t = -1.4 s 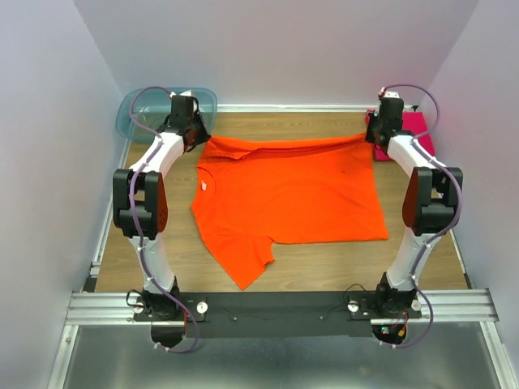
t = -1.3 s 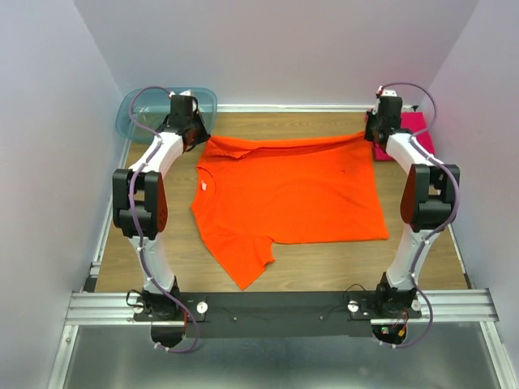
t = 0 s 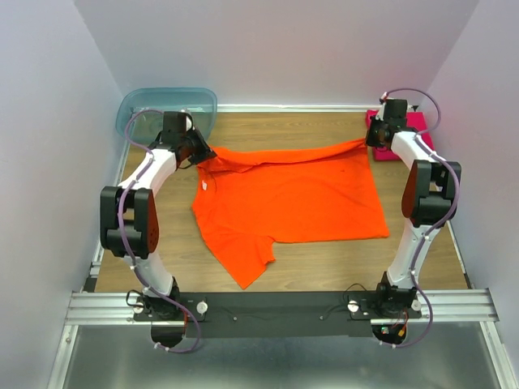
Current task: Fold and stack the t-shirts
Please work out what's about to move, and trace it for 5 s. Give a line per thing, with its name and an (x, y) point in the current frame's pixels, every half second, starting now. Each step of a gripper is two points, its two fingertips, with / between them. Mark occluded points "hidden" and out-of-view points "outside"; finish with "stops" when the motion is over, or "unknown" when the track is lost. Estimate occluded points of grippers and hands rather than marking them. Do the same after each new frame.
robot's left gripper: (215, 154)/(215, 154) (211, 158)/(211, 158) (210, 170)/(210, 170) (212, 187)/(212, 187) (199, 180)/(214, 169) (194, 155)/(207, 148) (199, 156)/(208, 152) (203, 159)/(203, 159) (199, 161)/(199, 161) (181, 151)/(203, 141) (204, 178)/(221, 175)
robot's right gripper: (366, 142)/(366, 142) (369, 145)/(369, 145) (370, 160)/(370, 160) (368, 167)/(368, 167) (362, 164)/(375, 168) (361, 145)/(373, 151) (354, 151)/(365, 157) (357, 153)/(361, 156) (365, 157)/(365, 157) (364, 141)/(377, 149) (353, 145)/(360, 149)

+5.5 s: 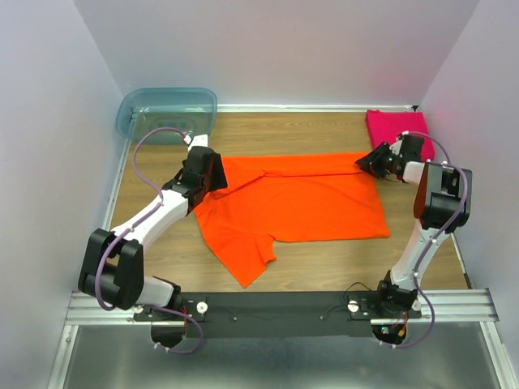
robot's left gripper: (206, 180)/(223, 178) (241, 181)/(254, 182) (242, 186)/(254, 188) (234, 182)/(246, 184) (226, 177)/(243, 179) (224, 161)/(240, 163) (220, 164)/(244, 165) (213, 193)/(231, 190) (221, 189)/(231, 187) stops
robot's right gripper: (355, 162)/(359, 167) (362, 146)/(369, 154) (362, 160)/(370, 167) (361, 165)/(370, 172) (361, 167)/(370, 173) (359, 171)/(367, 177) (356, 174)/(365, 181) (311, 180)/(318, 184) (259, 168)/(263, 171) (248, 172)/(252, 175) (245, 170)/(249, 174)

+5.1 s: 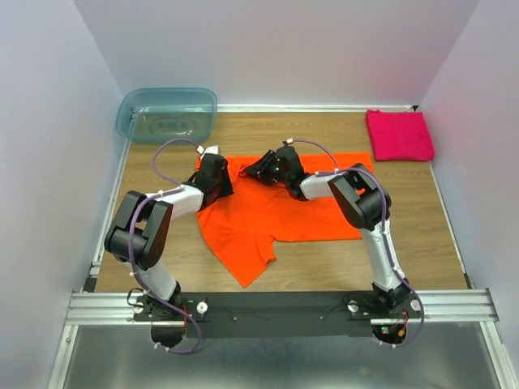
robot's left gripper: (224, 189)/(231, 187) (226, 186)/(229, 186) (222, 181)/(222, 181) (221, 189)/(221, 189) (224, 204)/(224, 204) (223, 208)/(227, 206) (199, 172)/(211, 166) (204, 160)/(212, 156) (198, 162)/(207, 157) stops
robot's right gripper: (244, 170)/(248, 174) (245, 173)/(245, 173) (246, 174)/(246, 174) (255, 182)/(255, 182) (258, 193)/(258, 193) (259, 196)/(260, 196) (305, 158)/(315, 163) (337, 154)/(344, 159) (345, 152)/(352, 157) (345, 152)/(352, 156) (351, 151)/(357, 156)

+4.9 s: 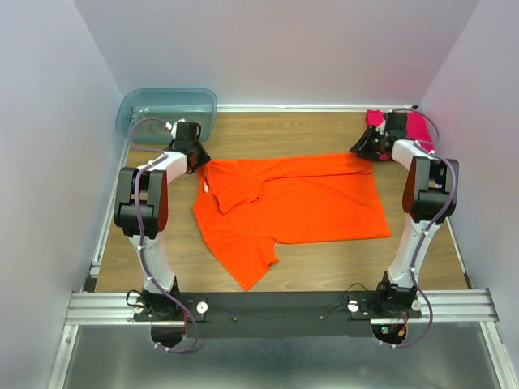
robot's left gripper: (201, 162)/(206, 159) (202, 162)/(202, 162) (194, 166)/(194, 166) (182, 156)/(198, 144) (217, 170)/(222, 167) (216, 178)/(222, 175) (210, 179)/(216, 176) stops
robot's right gripper: (350, 151)/(356, 155) (353, 153)/(358, 157) (359, 153)/(363, 157) (357, 144)/(365, 150) (346, 150)/(351, 155) (266, 181)/(272, 181) (245, 191)/(253, 193) (244, 192)/(252, 196) (249, 197)/(249, 197) (253, 196)/(253, 196) (252, 196)/(259, 198)

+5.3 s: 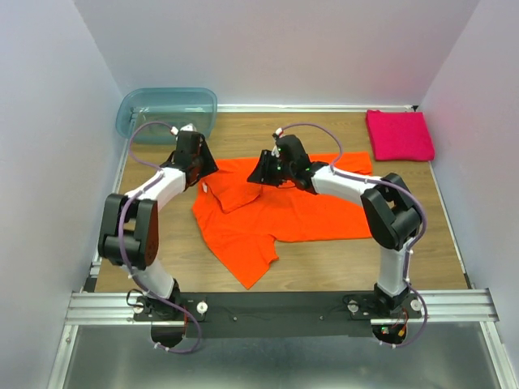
orange t-shirt: (283, 206) (284, 204) (286, 203) (286, 203) (286, 203) (286, 203) (286, 203) (286, 203) (286, 203) (286, 202) (283, 194)
robot's left gripper: (205, 171)/(216, 166) (220, 195)/(224, 193) (217, 181)/(225, 178) (194, 185)/(215, 178) (193, 229)/(207, 225) (202, 232)/(214, 229) (213, 233)/(213, 233) (213, 233)/(213, 233) (213, 232)/(213, 232) (210, 231)/(210, 231) (202, 213)/(202, 213)
robot's right gripper: (248, 180)/(254, 181) (260, 189)/(264, 190) (292, 176)/(301, 179) (348, 193)/(364, 199) (370, 221)/(381, 228) (379, 224)/(390, 232) (380, 228)/(390, 236) (383, 229)/(393, 237) (382, 233)/(390, 240) (386, 233)/(386, 233) (388, 211)/(388, 211)

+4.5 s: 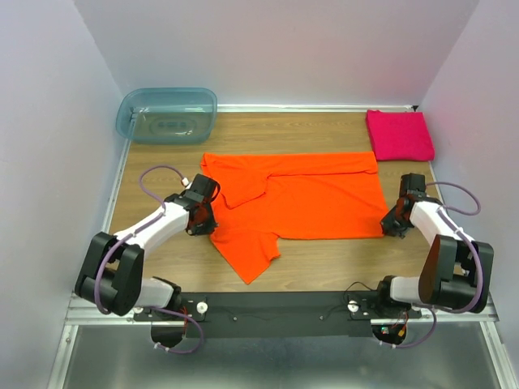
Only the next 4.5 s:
orange t-shirt: (286, 203) (283, 195) (282, 190) (281, 189) (281, 188) (281, 188) (281, 187) (278, 193) stops
robot's left gripper: (210, 231)/(210, 231) (202, 214)/(202, 214) (202, 206)/(202, 206) (200, 203)/(200, 203) (199, 201)/(199, 201) (200, 199)/(200, 199) (199, 199)/(199, 199) (194, 215)/(194, 215) (192, 225)/(192, 225) (190, 213)/(190, 213)
robot's right gripper: (386, 233)/(386, 233) (389, 212)/(389, 212) (383, 203)/(383, 203) (381, 198)/(381, 198) (378, 196)/(378, 196) (377, 195)/(377, 195) (376, 194)/(376, 194) (378, 199)/(378, 199) (380, 214)/(380, 214) (374, 200)/(374, 200)

